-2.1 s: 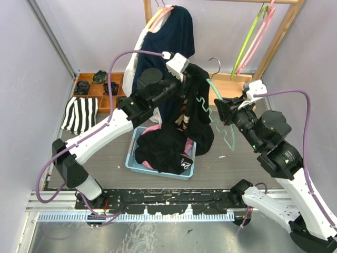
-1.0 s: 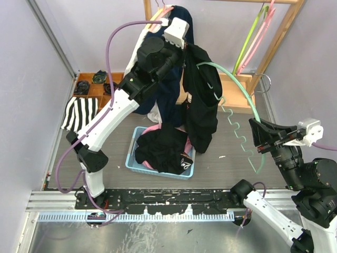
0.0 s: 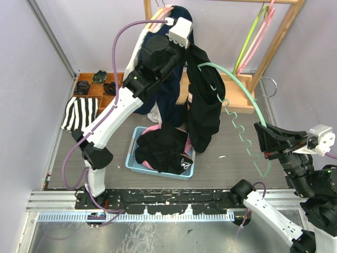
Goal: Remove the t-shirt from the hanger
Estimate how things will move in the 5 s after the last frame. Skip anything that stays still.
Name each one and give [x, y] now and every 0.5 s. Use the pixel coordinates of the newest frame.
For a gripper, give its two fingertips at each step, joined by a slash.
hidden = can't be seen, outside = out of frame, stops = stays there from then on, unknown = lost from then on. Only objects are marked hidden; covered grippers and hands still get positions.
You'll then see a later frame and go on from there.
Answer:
black t-shirt: [203, 98] [201, 97] [194, 95] [194, 95] [190, 100] [189, 97] [169, 93] [145, 101] [155, 126] [162, 143] [166, 149]
mint green wavy hanger: [244, 112] [238, 112] [224, 112] [217, 112] [233, 106] [263, 104] [255, 103] [242, 100] [237, 102] [229, 103] [219, 100]
robot's left gripper: [188, 44]/[188, 44] [193, 45]/[193, 45] [192, 41]/[192, 41] [190, 39]/[190, 39] [183, 47]/[183, 47] [179, 46]/[179, 46] [135, 27]/[135, 27] [122, 35]/[122, 35] [151, 67]/[151, 67] [163, 111]/[163, 111] [154, 141]/[154, 141]
robot's right gripper: [256, 120]/[259, 119] [246, 119]/[249, 118] [232, 115]/[235, 114] [225, 116]/[228, 114] [245, 114]/[248, 113] [275, 110]/[278, 110] [258, 105]/[262, 105] [250, 102]/[253, 102] [244, 103]/[247, 103] [235, 103]/[238, 103] [224, 98]/[227, 98]

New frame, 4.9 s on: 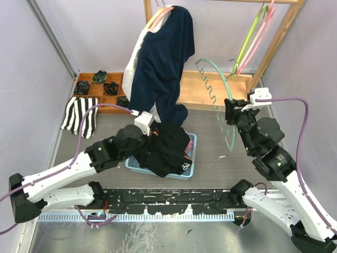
mint green wavy hanger: [220, 100] [211, 94] [211, 84] [213, 68] [221, 47] [226, 36] [224, 31] [231, 39] [219, 37] [226, 33] [221, 39]
robot's left gripper: [154, 140]/[154, 140] [158, 149]/[158, 149] [160, 148]/[162, 149] [148, 138]/[160, 144] [140, 131]/[153, 138] [140, 131]/[153, 137] [139, 130]/[152, 136] [139, 127]/[152, 133] [136, 120]/[152, 126] [139, 120]/[155, 126] [134, 122]/[150, 129]
robot's right gripper: [226, 99]/[229, 99] [216, 93]/[218, 93] [217, 83]/[220, 83] [216, 66]/[220, 66] [229, 41]/[233, 41] [233, 32]/[236, 32] [231, 25]/[233, 26] [223, 31]/[236, 32] [212, 20]/[228, 20] [164, 37]/[179, 36] [147, 37]/[162, 37]

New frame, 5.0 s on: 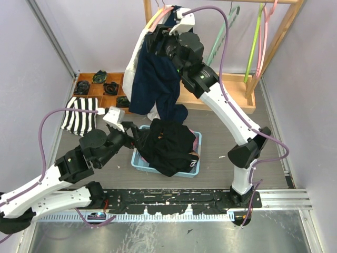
mint green wavy hanger: [220, 40] [225, 41] [227, 41] stops
navy t-shirt: [162, 66] [162, 66] [163, 67] [167, 68] [170, 70] [170, 71] [171, 71] [173, 71] [174, 71] stops
salmon pink hanger: [166, 25] [166, 25] [166, 26] [166, 27] [167, 30] [168, 31] [170, 31] [173, 31] [175, 31] [177, 32] [180, 33]
robot's right gripper: [146, 36]/[161, 36] [144, 40]/[158, 41] [145, 40]/[159, 41] [157, 44]/[172, 46] [162, 47]/[177, 49] [165, 46]/[174, 47] [170, 45]/[173, 45] [170, 45]/[173, 45] [175, 44]/[178, 44] [176, 44]/[179, 44] [180, 44]/[183, 44]

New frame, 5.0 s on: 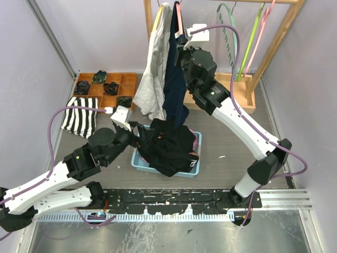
navy t-shirt: [176, 72] [184, 76] [196, 87] [201, 97] [202, 103] [202, 104] stops
salmon pink hanger: [179, 33] [188, 39] [202, 51] [207, 64] [207, 70] [206, 72] [205, 72] [205, 72] [204, 73] [202, 74] [201, 75]
robot's left gripper: [138, 123]/[155, 129] [144, 112]/[161, 119] [148, 83]/[170, 94] [165, 55]/[187, 66] [176, 53]/[196, 62] [181, 46]/[200, 54] [193, 49]/[193, 49] [199, 57]/[199, 57] [187, 62]/[200, 72] [185, 43]/[200, 57] [192, 45]/[205, 56]
robot's right gripper: [180, 44]/[183, 44] [191, 50]/[194, 50] [209, 70]/[212, 69] [216, 86]/[220, 85] [215, 90]/[218, 90] [214, 91]/[217, 90] [213, 92]/[216, 91] [211, 90]/[214, 89] [211, 90]/[214, 89] [208, 91]/[211, 91] [205, 93]/[207, 92]

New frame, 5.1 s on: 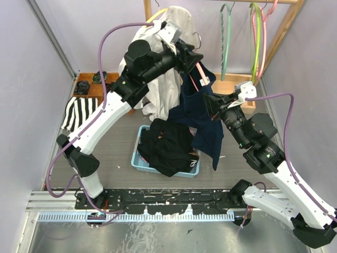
navy t-shirt: [199, 104] [199, 105] [198, 106] [198, 102] [197, 102] [194, 103] [191, 104] [191, 109] [194, 115] [196, 118] [196, 118]
salmon pink hanger: [200, 75] [199, 75] [198, 73] [195, 64] [195, 62] [195, 64] [197, 68] [197, 80] [201, 94] [205, 100] [205, 101]
robot's left gripper: [194, 47]/[202, 55] [199, 52]/[199, 52] [189, 40]/[189, 40] [186, 32]/[186, 32] [183, 30]/[183, 30] [182, 30]/[182, 30] [183, 31]/[183, 31] [186, 49]/[186, 49] [195, 65]/[195, 65] [203, 72]/[203, 72] [203, 72]/[203, 72]
robot's right gripper: [204, 93]/[207, 92] [203, 94]/[208, 92] [203, 100]/[220, 93] [208, 109]/[224, 102] [215, 114]/[217, 113] [212, 120]/[212, 120] [209, 124]/[209, 124] [227, 107]/[240, 106] [225, 92]/[239, 90] [206, 93]/[219, 89] [201, 97]/[213, 94]

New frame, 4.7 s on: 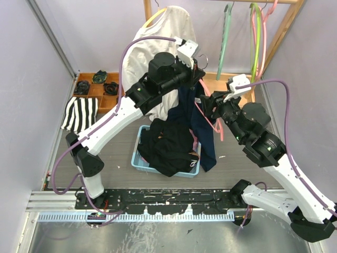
navy t-shirt: [196, 118] [196, 118] [196, 118] [196, 117] [196, 116] [196, 115] [196, 115] [197, 115] [195, 111] [191, 105] [187, 100]
salmon pink hanger: [206, 101] [205, 101] [204, 101] [206, 101] [208, 101] [210, 101] [210, 102] [212, 102] [223, 100] [235, 96] [240, 93]
robot's left gripper: [203, 72]/[203, 72] [202, 72]/[202, 72] [202, 72]/[202, 72] [201, 71]/[201, 71] [189, 66]/[199, 73] [183, 82]/[196, 92] [188, 81]/[201, 90] [196, 79]/[196, 79] [181, 61]/[181, 61] [180, 60]/[180, 60] [162, 46]/[162, 46]
robot's right gripper: [202, 96]/[214, 92] [202, 97]/[212, 94] [205, 97]/[211, 96] [206, 98]/[209, 97] [212, 99]/[215, 99] [213, 100]/[216, 100] [213, 101]/[215, 100] [215, 102]/[218, 101] [235, 108]/[238, 107] [251, 111]/[254, 110] [243, 106]/[246, 105]

